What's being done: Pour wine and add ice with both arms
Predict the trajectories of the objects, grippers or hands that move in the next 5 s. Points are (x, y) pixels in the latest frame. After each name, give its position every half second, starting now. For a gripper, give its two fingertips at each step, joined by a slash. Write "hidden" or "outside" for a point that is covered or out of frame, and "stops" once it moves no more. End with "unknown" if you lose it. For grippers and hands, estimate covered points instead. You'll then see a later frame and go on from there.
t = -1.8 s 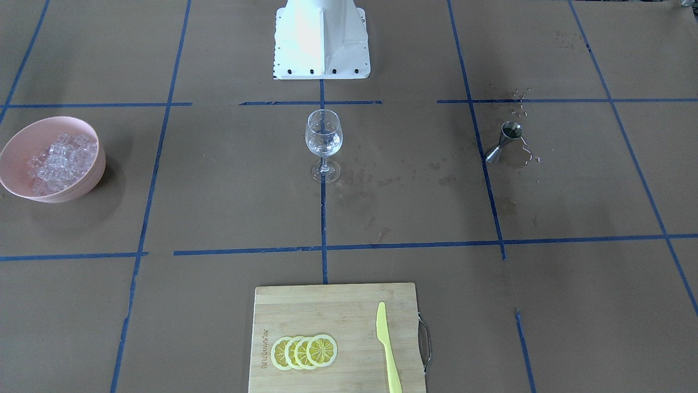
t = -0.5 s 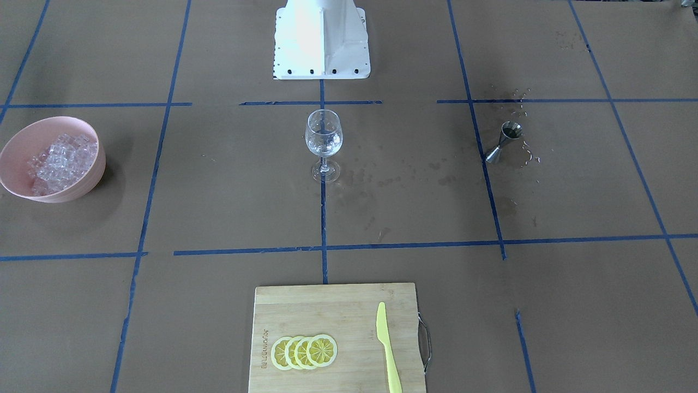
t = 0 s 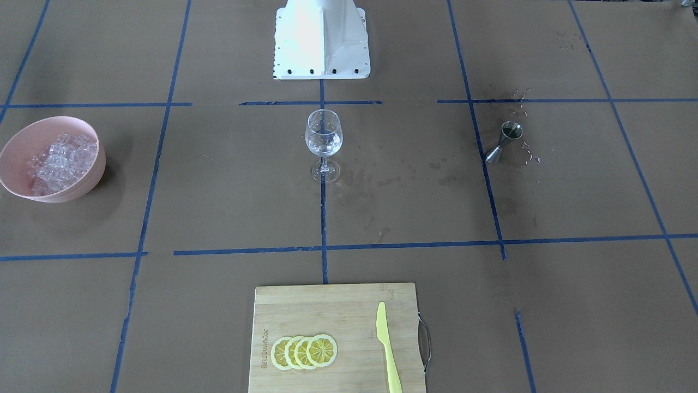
robot's left gripper: outside outside (692, 160)/(643, 141) (635, 151)/(590, 137) (591, 144)/(550, 135) (563, 130)/(522, 123) (544, 128)/(505, 123) (530, 132)/(492, 126) (522, 141)/(487, 136) (517, 145)/(485, 140) (515, 147)/(485, 142)

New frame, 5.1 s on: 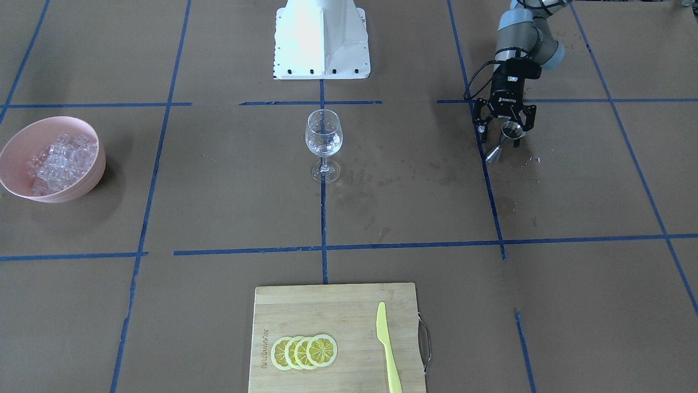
steel jigger: (503, 143) (503, 143) (503, 143) (503, 143) (503, 143) (503, 143) (504, 142) (502, 136) (484, 125) (465, 114) (447, 108)
robot's left gripper: (515, 147)/(485, 143) (518, 149)/(488, 145) (522, 153)/(492, 149) (515, 155)/(491, 152) (512, 154)/(491, 152) (513, 154)/(492, 151) (507, 154)/(497, 153) (506, 151)/(497, 149) (497, 141)/(489, 139) (456, 124)/(447, 121) (449, 121)/(439, 119)

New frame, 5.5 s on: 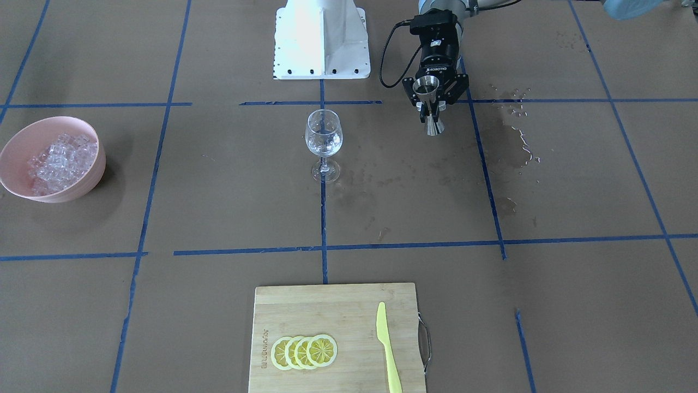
steel jigger: (431, 106) (414, 107) (396, 108) (378, 108) (364, 109) (371, 117) (376, 125) (373, 128) (366, 123) (364, 120) (361, 116)
robot's left gripper: (436, 120)/(426, 120) (420, 122)/(410, 123) (398, 122)/(389, 123) (375, 120)/(367, 122) (368, 122)/(360, 124) (375, 129)/(367, 131) (384, 141)/(375, 142) (380, 145)/(372, 147) (369, 138)/(362, 139) (363, 130)/(357, 132) (362, 126)/(358, 129)

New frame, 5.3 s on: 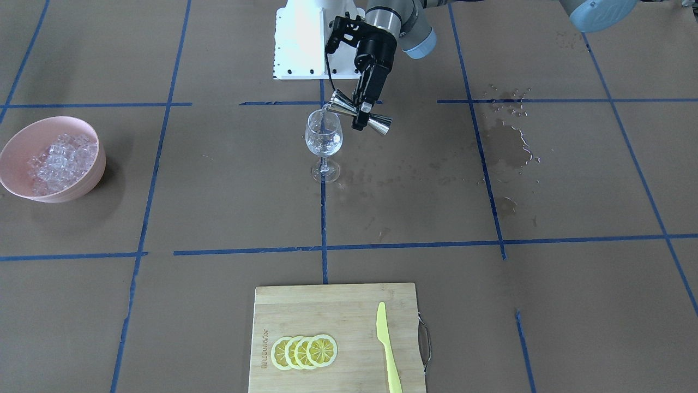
steel jigger: (360, 114) (363, 110) (365, 106) (367, 100) (369, 94) (392, 97) (438, 101) (490, 103) (521, 104) (522, 109) (516, 116)
robot's left gripper: (364, 126)/(361, 130) (367, 122)/(366, 127) (365, 119)/(366, 124) (362, 112)/(362, 117) (372, 103)/(367, 108) (386, 109)/(380, 113) (439, 114)/(431, 118) (494, 114)/(485, 117) (529, 115)/(520, 116) (523, 125)/(514, 123) (512, 130)/(504, 126)

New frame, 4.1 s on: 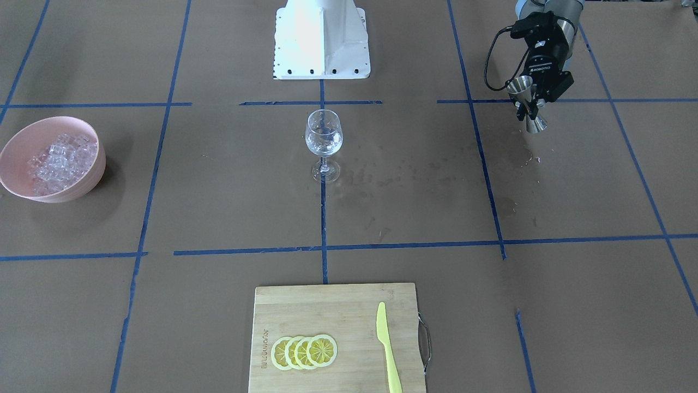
steel jigger: (528, 105) (521, 111) (515, 118) (514, 127) (516, 135) (514, 141) (511, 147) (507, 152) stops
robot's left gripper: (531, 117)/(521, 118) (518, 126)/(508, 123) (512, 132)/(504, 128) (509, 140)/(501, 136) (512, 148)/(504, 145) (512, 156)/(504, 154) (507, 163)/(498, 160) (507, 165)/(499, 163) stops

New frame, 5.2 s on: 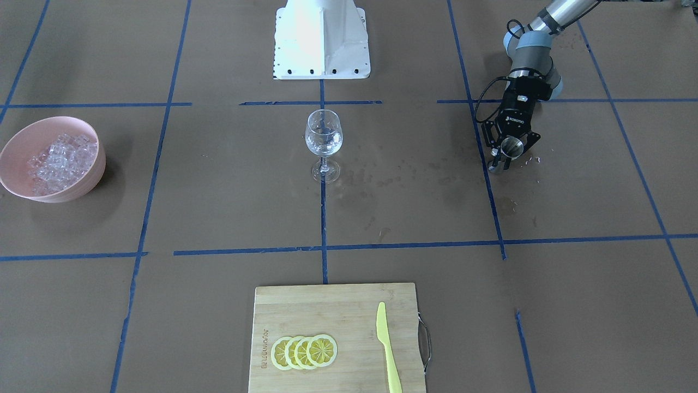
robot's left gripper: (506, 169)/(495, 166) (509, 169)/(494, 165) (519, 167)/(488, 159) (522, 163)/(485, 153) (523, 159)/(485, 148) (534, 161)/(494, 151) (542, 165)/(500, 153) (570, 184)/(522, 170) (647, 210)/(588, 195) outside/(690, 196) outside

